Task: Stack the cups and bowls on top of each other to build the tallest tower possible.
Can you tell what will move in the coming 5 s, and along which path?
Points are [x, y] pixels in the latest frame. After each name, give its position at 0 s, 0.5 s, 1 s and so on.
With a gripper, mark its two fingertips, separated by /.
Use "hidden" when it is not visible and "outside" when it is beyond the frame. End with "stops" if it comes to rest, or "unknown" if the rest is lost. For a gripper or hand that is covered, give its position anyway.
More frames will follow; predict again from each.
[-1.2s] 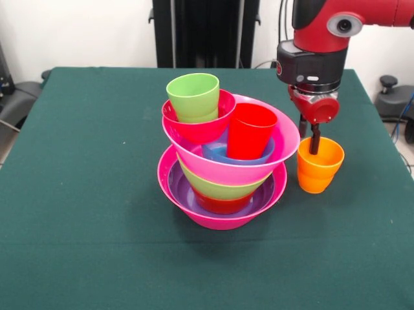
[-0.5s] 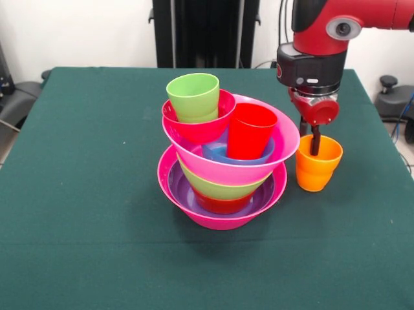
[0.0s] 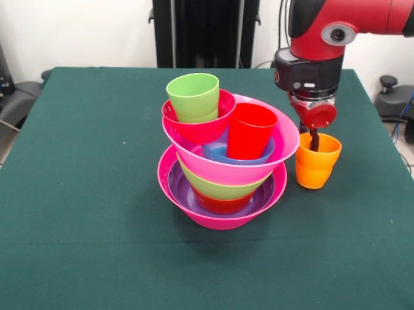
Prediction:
orange plastic cup: [318, 160] [320, 158] [323, 150] [341, 115] [376, 58] [392, 17] [368, 4] [322, 0] [277, 0] [248, 8] [221, 43]
gripper: [304, 139]/[311, 151] [312, 146]/[312, 146] [314, 145]/[314, 145] [326, 113]/[326, 113] [369, 53]/[369, 53] outside outside outside outside outside [231, 18]/[231, 18]

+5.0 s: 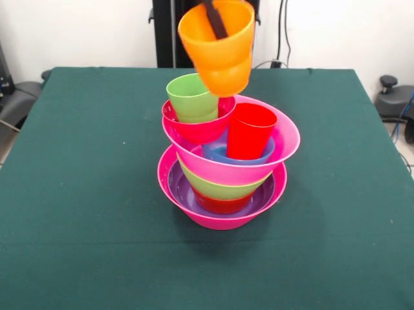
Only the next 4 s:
orange plastic cup: [218, 46] [187, 73] [160, 74] [169, 37] [213, 13] [194, 11] [175, 13] [179, 22] [185, 30]
gripper: [225, 28]/[225, 28] [186, 67]/[186, 67] [164, 59]/[164, 59] [171, 22]/[171, 22] outside outside outside [187, 3]/[187, 3] [192, 16]/[192, 16]

